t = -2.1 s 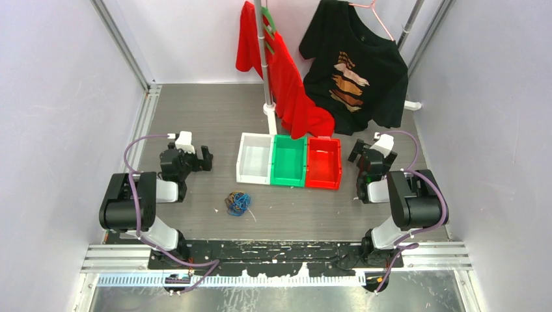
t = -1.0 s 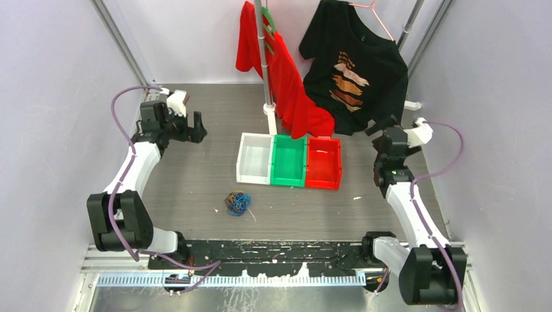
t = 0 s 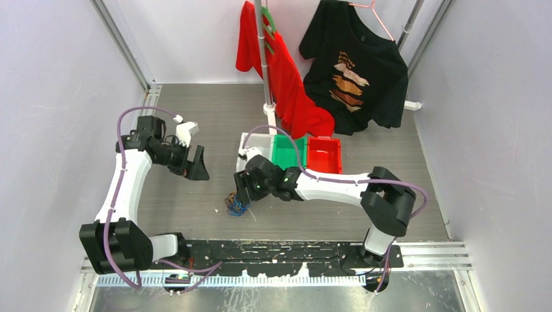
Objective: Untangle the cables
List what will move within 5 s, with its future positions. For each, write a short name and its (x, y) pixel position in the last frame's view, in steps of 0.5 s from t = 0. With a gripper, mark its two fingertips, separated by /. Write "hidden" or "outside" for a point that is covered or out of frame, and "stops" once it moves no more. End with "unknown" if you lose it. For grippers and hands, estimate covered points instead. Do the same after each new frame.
tangled cable bundle: (237, 203) (237, 204) (239, 204) (245, 204) (253, 204) (259, 213) (259, 213) (259, 213) (260, 210) (262, 205) (253, 200)
light blue cable: (240, 204) (239, 206) (243, 203) (250, 203) (259, 203) (267, 217) (267, 217) (267, 217) (264, 210) (259, 196) (250, 189)
dark blue cable: (239, 204) (238, 206) (240, 205) (247, 204) (256, 204) (263, 211) (263, 211) (263, 211) (261, 209) (259, 204) (251, 201)
robot's left gripper: (192, 170)/(208, 177) (192, 177)/(207, 185) (209, 183)/(219, 193) (219, 177)/(228, 187) (225, 171)/(233, 180) (224, 171)/(231, 181) (227, 179)/(235, 188) (226, 178)/(234, 188) (226, 174)/(235, 184) (226, 170)/(235, 182) (238, 163)/(245, 173)
robot's right gripper: (238, 197)/(252, 191) (238, 194)/(238, 194) (251, 189)/(251, 189) (254, 167)/(254, 167) (237, 156)/(237, 156) (240, 163)/(252, 163) (275, 211)/(289, 210) (275, 215)/(278, 215) (269, 182)/(269, 182) (255, 168)/(255, 168) (236, 152)/(236, 152)

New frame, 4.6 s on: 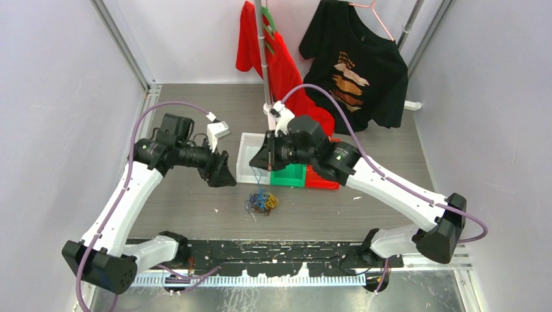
tangled cable bundle: (262, 203) (250, 199) (244, 193) (245, 186) (243, 188) (241, 191) (238, 191) (236, 186) (234, 190) stops
light blue cable: (258, 193) (248, 188) (243, 182) (245, 176) (241, 178) (238, 179) (235, 178) (235, 174) (234, 168) (234, 157) (225, 143)
dark blue cable: (258, 203) (249, 200) (246, 195) (249, 188) (247, 190) (245, 193) (242, 192) stops
robot's left gripper: (229, 170)/(237, 182) (240, 163)/(245, 170) (234, 175)/(236, 180) (228, 163)/(235, 173) (232, 155)/(237, 163) (232, 154)/(232, 155) (231, 155)/(232, 155) (232, 150)/(232, 151) (233, 143)/(233, 143) (228, 130)/(228, 131) (204, 85)/(205, 86)
robot's right gripper: (251, 163)/(251, 163) (232, 151)/(232, 151) (232, 150)/(232, 150) (235, 153)/(235, 153) (231, 154)/(231, 154) (232, 152)/(236, 155) (241, 164)/(253, 162) (235, 165)/(252, 161) (219, 174)/(237, 167) (218, 175)/(236, 169) (236, 197)/(254, 192)

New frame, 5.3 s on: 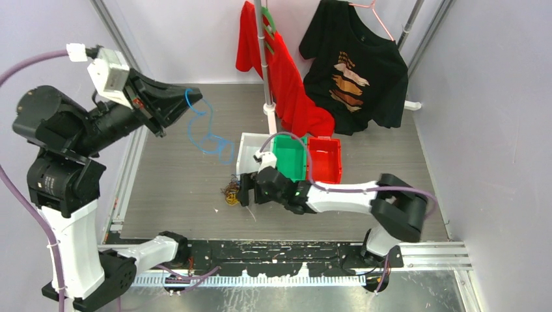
light blue cable: (209, 131) (227, 161) (236, 159) (245, 156) (253, 153) stops
robot's left gripper: (203, 88)/(203, 89) (225, 130)/(225, 131) (231, 128)/(232, 129) (244, 122)/(245, 122) (246, 118)/(247, 118) (253, 135)/(253, 135) (252, 145)/(255, 149) (249, 136)/(263, 152) (224, 155)/(235, 164) (226, 182)/(232, 189) (227, 186)/(227, 186)
robot's right gripper: (237, 196)/(258, 190) (242, 178)/(261, 164) (267, 157)/(287, 152) (284, 156)/(305, 156) (288, 155)/(309, 156) (290, 155)/(310, 155) (293, 155)/(314, 156) (291, 151)/(312, 152) (279, 153)/(299, 154) (255, 144)/(272, 142) (260, 139)/(264, 138)

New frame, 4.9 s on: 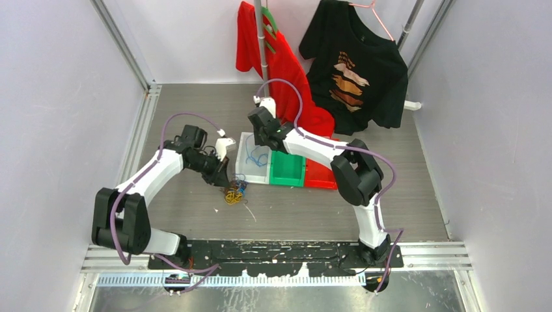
tangled cable bundle: (235, 192) (228, 195) (224, 198) (225, 199) (225, 200) (222, 201) (222, 200) (220, 197) (229, 199) (247, 205) (237, 212)
light blue cable: (256, 155) (254, 163) (254, 166) (256, 164) (257, 162) hidden (252, 159) stops
dark blue cable: (241, 186) (235, 190) (231, 193) (232, 193) (232, 195) (231, 197) (230, 194) hidden hidden hidden hidden
robot's left gripper: (228, 185)/(229, 185) (221, 187)/(222, 188) (221, 189)/(221, 189) (221, 188)/(222, 188) (219, 190)/(219, 191) (217, 193)/(217, 194) (217, 193)/(217, 193) (220, 187)/(220, 188) (223, 180)/(223, 181) (217, 168)/(218, 168) (195, 125)/(195, 126)
robot's right gripper: (259, 138)/(266, 137) (257, 153)/(257, 153) (247, 153)/(266, 149) (248, 157)/(266, 154) (255, 186)/(257, 186) (242, 182)/(254, 179) (236, 198)/(247, 190) (218, 191)/(230, 181) (228, 188)/(237, 181) (246, 196)/(254, 192) (239, 197)/(251, 191)

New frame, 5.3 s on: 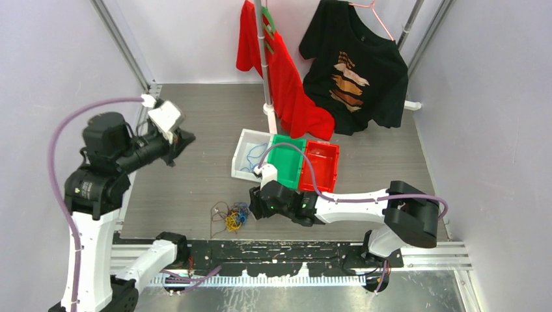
tangled cable bundle: (231, 217) (233, 219) hidden hidden (239, 209) (240, 203) (243, 192) (227, 195) (209, 202) (203, 202) (202, 200)
dark blue cable: (241, 213) (243, 215) hidden hidden (245, 211) (248, 206) (254, 197) (256, 196) (257, 199) (285, 168) (321, 126)
robot's left gripper: (196, 134)/(196, 135) (221, 199)/(221, 211) (233, 216)/(229, 225) (233, 223)/(232, 224) (237, 211)/(237, 212) (240, 209)/(239, 210) (230, 187)/(230, 188) (198, 171)/(199, 172) (195, 190)/(195, 191) (183, 211)/(183, 211) (186, 208)/(186, 208)
robot's right gripper: (251, 207)/(261, 202) (252, 210)/(262, 205) (248, 207)/(258, 206) (251, 208)/(261, 207) (247, 206)/(259, 203) (244, 203)/(246, 203) (266, 192)/(266, 192) (287, 199)/(287, 199) (302, 192)/(302, 192) (356, 139)/(356, 139) (391, 98)/(391, 98)

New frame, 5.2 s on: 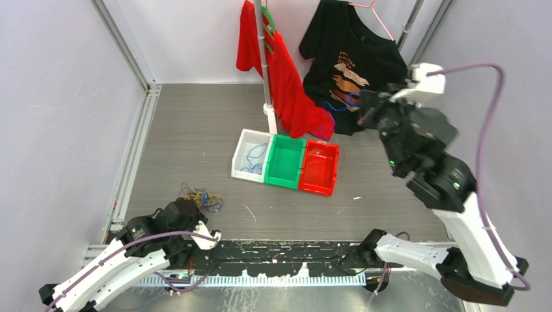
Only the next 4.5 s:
tangled cable bundle: (202, 199) (215, 192) (218, 195) (217, 195) (220, 193) (223, 187) (223, 181) (220, 177) (218, 172) (217, 171)
dark blue cable: (333, 112) (277, 118) (257, 137) (252, 147) (253, 157) stops
robot's left gripper: (193, 201)/(192, 202) (203, 190)/(203, 191) (205, 192)/(205, 193) (206, 192)/(205, 193) (207, 189)/(207, 189) (211, 182)/(211, 183) (212, 173)/(212, 174) (209, 170)/(210, 171) (208, 167)/(208, 168) (205, 163)/(205, 164)
robot's right gripper: (360, 90)/(360, 90) (282, 101)/(282, 101) (259, 108)/(259, 108) (253, 124)/(253, 124) (251, 142)/(257, 141) (250, 145)/(265, 140) (248, 190)/(261, 178) (234, 191)/(245, 181) (232, 183)/(240, 177) (235, 181)/(241, 177)

